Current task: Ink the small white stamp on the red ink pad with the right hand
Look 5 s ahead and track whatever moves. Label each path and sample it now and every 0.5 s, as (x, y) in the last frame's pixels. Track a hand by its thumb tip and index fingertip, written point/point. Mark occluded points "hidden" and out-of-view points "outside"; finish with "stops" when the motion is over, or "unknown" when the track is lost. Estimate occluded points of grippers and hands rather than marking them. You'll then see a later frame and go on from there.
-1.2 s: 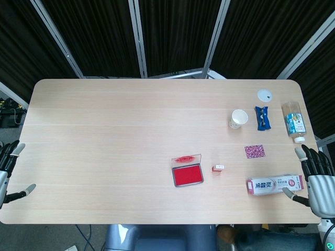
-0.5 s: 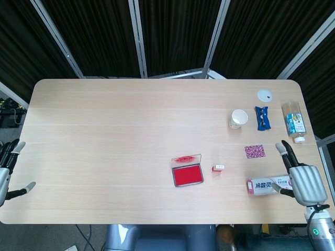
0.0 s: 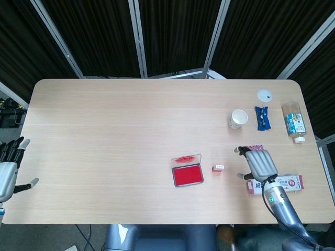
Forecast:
small white stamp: (218, 168) (218, 168) (218, 168) (218, 168) (218, 167) (209, 165) (199, 171) (193, 174) (193, 175) (193, 175) (197, 171)
right robot hand: (238, 175)/(235, 151) (223, 172)/(220, 157) (218, 170)/(216, 161) (218, 169)/(217, 164) (218, 169)/(218, 164) (210, 168)/(209, 162) (199, 173)/(196, 167) (193, 177)/(190, 171) (193, 177)/(191, 171) (193, 177)/(192, 171) (197, 173)/(196, 168)

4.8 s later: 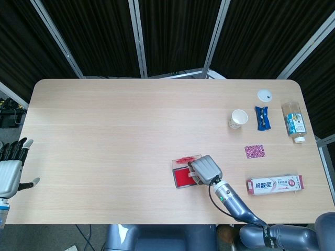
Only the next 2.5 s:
small white stamp: (193, 174) (205, 165) (219, 166) stops
right robot hand: (193, 176)/(192, 170) (205, 167)/(204, 162) (219, 168)/(218, 163) (221, 169)/(219, 164) (221, 170)/(217, 160) (231, 171)/(224, 145)

